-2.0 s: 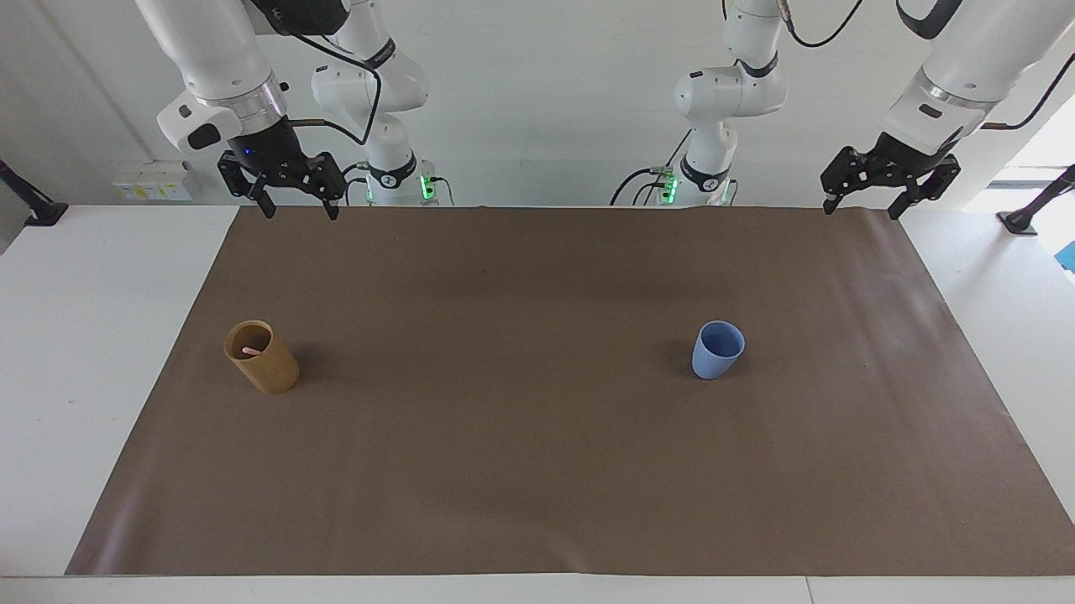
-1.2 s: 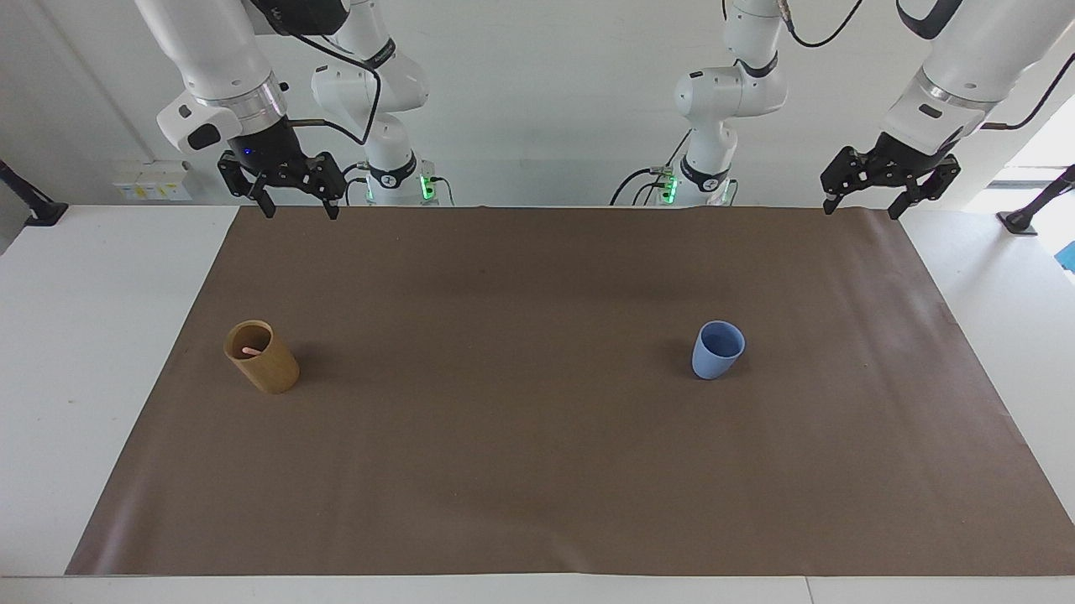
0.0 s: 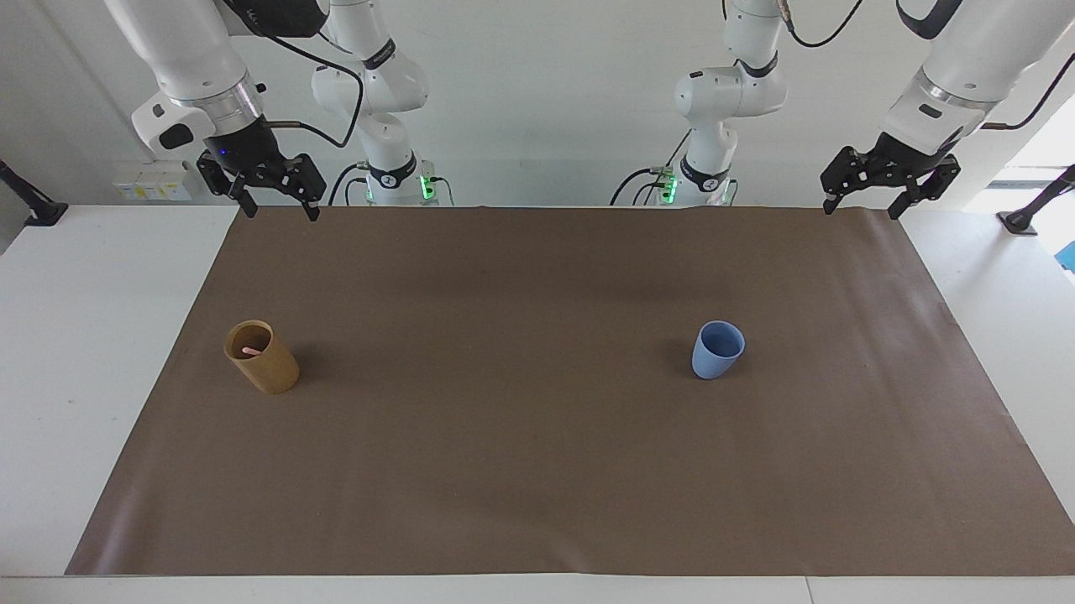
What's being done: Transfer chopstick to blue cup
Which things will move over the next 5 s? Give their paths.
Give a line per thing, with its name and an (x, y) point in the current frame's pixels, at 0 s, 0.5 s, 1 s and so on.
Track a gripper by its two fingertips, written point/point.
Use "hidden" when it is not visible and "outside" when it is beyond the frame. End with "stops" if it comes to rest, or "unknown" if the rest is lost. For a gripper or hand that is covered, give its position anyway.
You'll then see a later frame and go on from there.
pink chopstick: (262, 359) (262, 359) (262, 359) (262, 359) (262, 359) hidden hidden (249, 352) (240, 332) (237, 319) (287, 301)
robot's left gripper: (832, 210)/(893, 214) (832, 210)/(893, 214) (832, 210)/(893, 214) (832, 210)/(893, 214) (832, 210)/(893, 214) (832, 210)/(893, 214) (832, 210)/(893, 214) (832, 210)/(893, 214) (832, 210)/(893, 214) (832, 210)/(893, 214) (811, 221)/(872, 227)
robot's right gripper: (255, 213)/(312, 216) (253, 235)/(313, 234) (240, 280)/(302, 275) (238, 339)/(297, 335) (217, 355)/(278, 349) (222, 359)/(257, 353) (239, 360)/(245, 359) (227, 354)/(234, 353) (200, 311)/(207, 310) (198, 297)/(205, 297) (259, 292)/(265, 292)

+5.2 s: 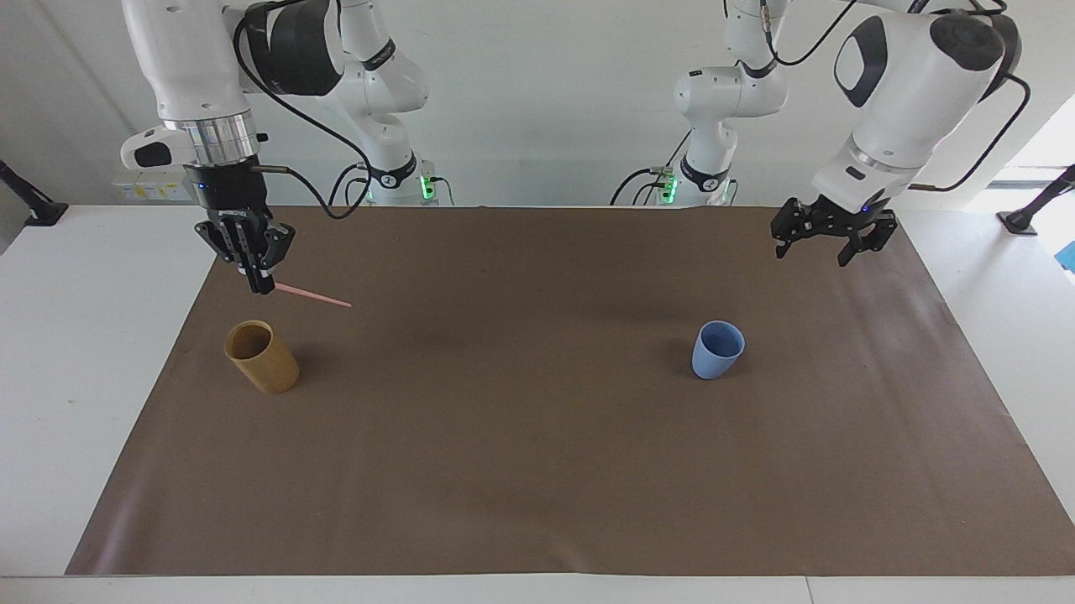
pink chopstick: (309, 294) (319, 285) (327, 285) (328, 285) (328, 287) (331, 290) (344, 295) (367, 292) (386, 290) (421, 288) (452, 290)
blue cup: (717, 349) (717, 349) (717, 349) (717, 349) (694, 344) (638, 333) (553, 329) (522, 342) stops
robot's left gripper: (790, 245)/(850, 252) (752, 308)/(806, 313) (727, 346)/(775, 348) (730, 348)/(746, 348) (718, 346)/(721, 346) (617, 320)/(619, 321) (562, 331)/(564, 331) (535, 342)/(541, 343) (522, 336)/(566, 342) (605, 323)/(659, 326) (753, 297)/(810, 303)
robot's right gripper: (261, 290)/(266, 291) (269, 282)/(274, 284) (271, 281)/(275, 283) (271, 280)/(275, 281) (274, 278)/(278, 280) (291, 278)/(294, 280) (288, 276)/(291, 278) (310, 268)/(312, 271) (329, 264)/(330, 267) (363, 261)/(365, 264) (405, 264)/(407, 267)

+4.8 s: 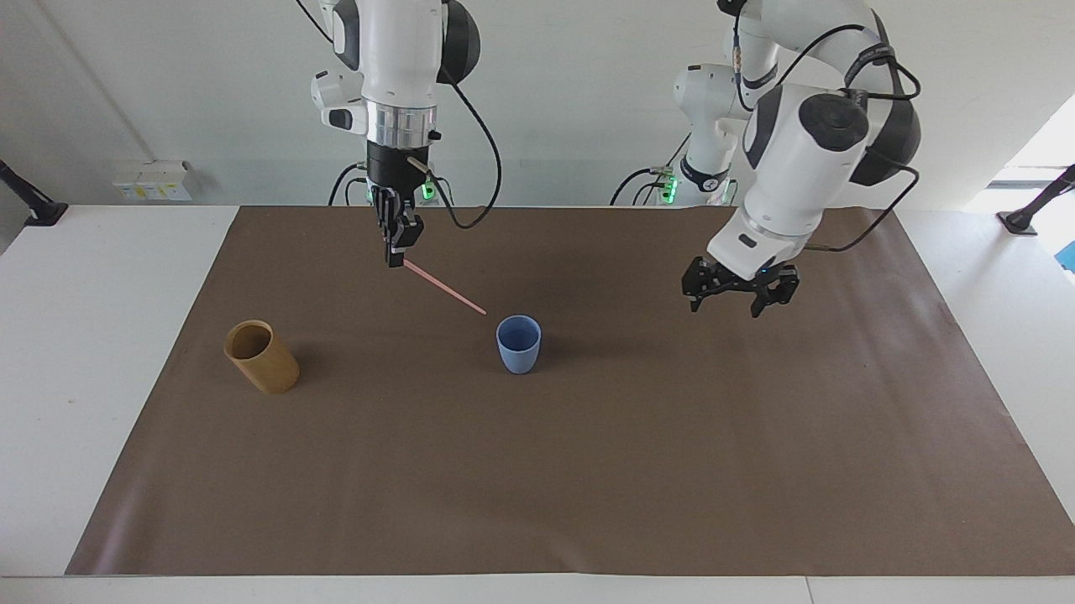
pink chopstick: (443, 287) (465, 296) (487, 319) (501, 331) (501, 334) stops
robot's left gripper: (695, 310)/(751, 314) (808, 287)/(865, 291) (828, 247)/(888, 252) (832, 195)/(896, 199) stops
robot's right gripper: (391, 261)/(393, 264) (418, 273)/(420, 275) (445, 293)/(448, 295) (460, 307)/(463, 309) (464, 311)/(469, 314) (448, 298)/(483, 316) (415, 291)/(460, 309) (369, 278)/(420, 292) (296, 255)/(352, 266) (237, 230)/(296, 241) (227, 215)/(284, 227)

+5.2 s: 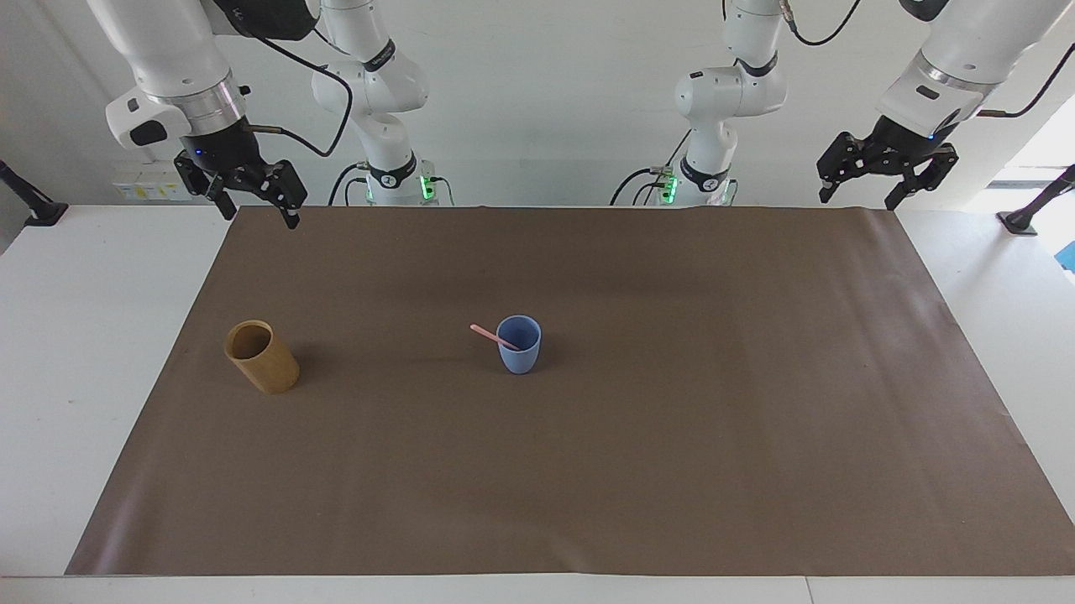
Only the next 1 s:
robot's right gripper: (233, 215)/(292, 224) (241, 226)/(302, 230) (256, 226)/(317, 228)

